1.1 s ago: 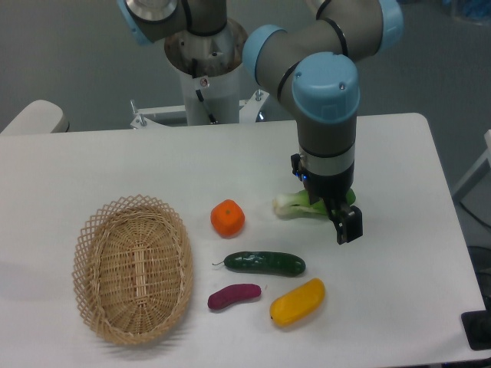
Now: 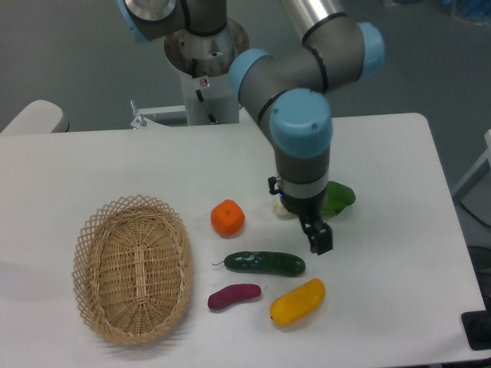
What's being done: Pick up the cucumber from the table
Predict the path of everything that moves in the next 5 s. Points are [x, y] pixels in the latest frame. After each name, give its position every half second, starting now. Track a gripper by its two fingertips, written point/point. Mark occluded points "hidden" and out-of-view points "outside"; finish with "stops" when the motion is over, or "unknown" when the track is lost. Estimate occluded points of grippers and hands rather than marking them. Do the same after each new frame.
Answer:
dark green cucumber: [265, 263] [265, 263] [265, 263] [265, 263] [265, 263] [265, 261] [271, 261] [288, 254] stops
gripper: [315, 250]/[293, 212] [286, 258]/[275, 219] [266, 280]/[259, 240] [265, 280]/[258, 242] [264, 276]/[257, 239] [263, 266]/[261, 254] [265, 267]/[263, 257] [283, 260]/[279, 249] [289, 262]/[282, 251] stops

